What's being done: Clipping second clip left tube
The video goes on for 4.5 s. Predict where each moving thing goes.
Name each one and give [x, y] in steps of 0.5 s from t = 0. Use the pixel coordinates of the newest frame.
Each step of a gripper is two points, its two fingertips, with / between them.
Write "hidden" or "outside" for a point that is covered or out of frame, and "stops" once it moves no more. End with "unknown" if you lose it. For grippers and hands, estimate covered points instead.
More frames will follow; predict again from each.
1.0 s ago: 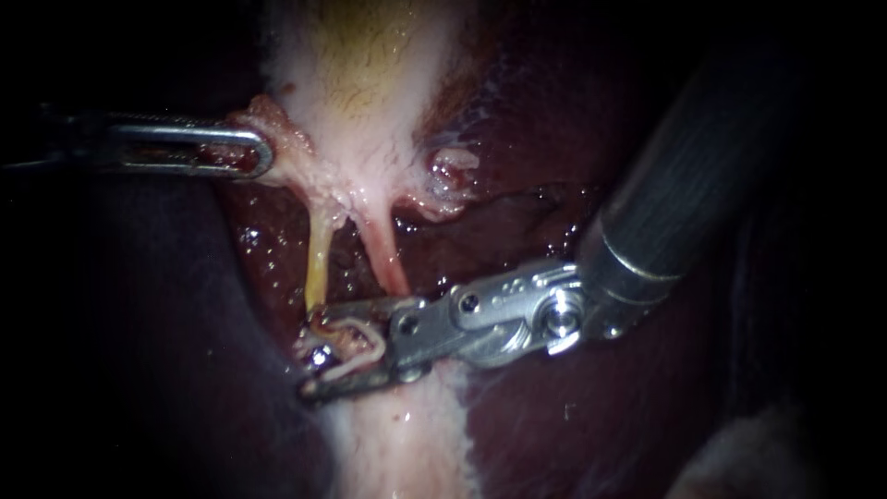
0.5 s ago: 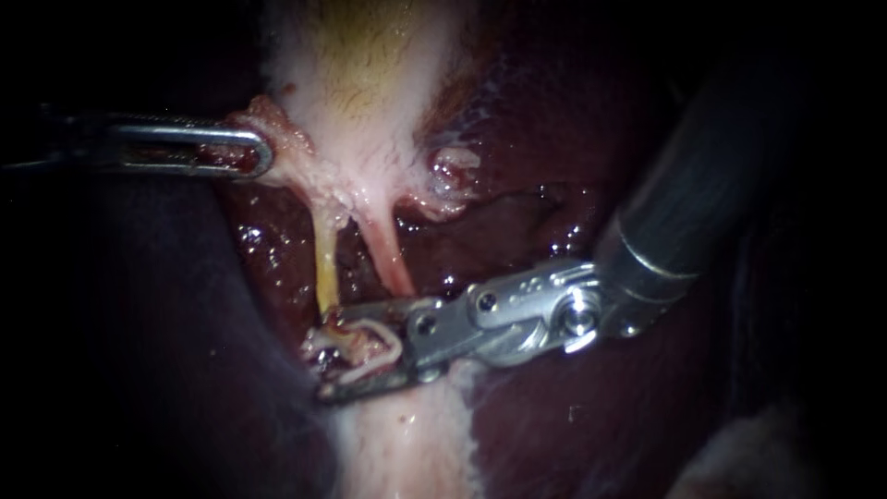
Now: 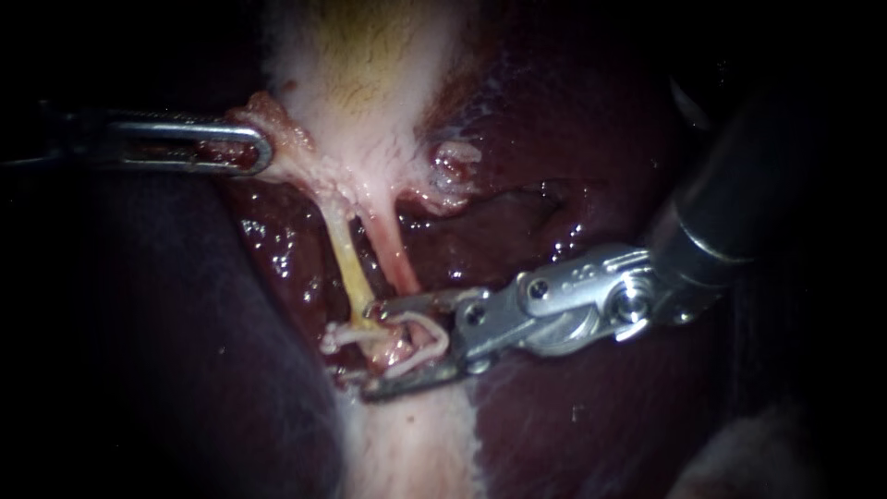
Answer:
white surgical clip: [417, 342] [428, 332] [436, 322] [430, 309] [418, 303] [396, 303] [373, 324] [350, 344] [342, 348] [338, 348]
yellow tube: [352, 270] [355, 270] [357, 269] [356, 267] [353, 265] [352, 266] [344, 273] [337, 280] stops
right gripper: [367, 310]/[362, 392] [379, 303]/[373, 383] [388, 294]/[381, 373] [384, 283]/[378, 359] [374, 276]/[368, 350] [350, 277]/[343, 347] [326, 296]/[320, 368] [301, 315]/[297, 389] [293, 328]/[290, 386] [288, 339]/[287, 376]

